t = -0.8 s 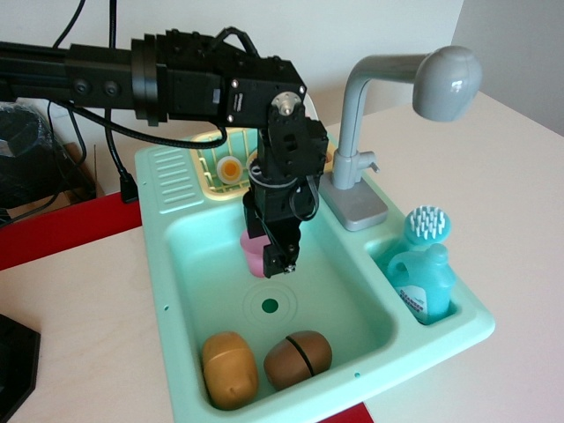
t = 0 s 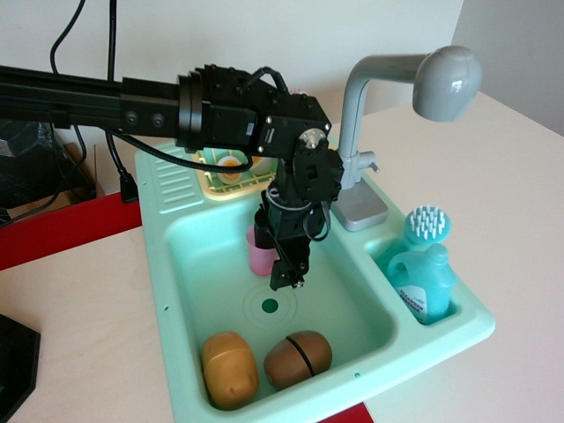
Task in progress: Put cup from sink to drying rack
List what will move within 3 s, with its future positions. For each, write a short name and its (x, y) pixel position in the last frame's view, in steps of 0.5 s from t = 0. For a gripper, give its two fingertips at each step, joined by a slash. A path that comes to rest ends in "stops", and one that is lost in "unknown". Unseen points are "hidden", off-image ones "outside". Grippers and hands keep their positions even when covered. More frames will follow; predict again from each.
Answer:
pink plastic cup: (264, 249) (265, 251) (264, 251) (271, 179) (248, 134) (243, 138) (245, 150)
black robot gripper: (264, 249)/(275, 288) (263, 260)/(269, 282) (260, 266)/(262, 276) (270, 192)/(272, 202) (248, 145)/(250, 154) (242, 148)/(244, 157) (244, 160)/(247, 169)

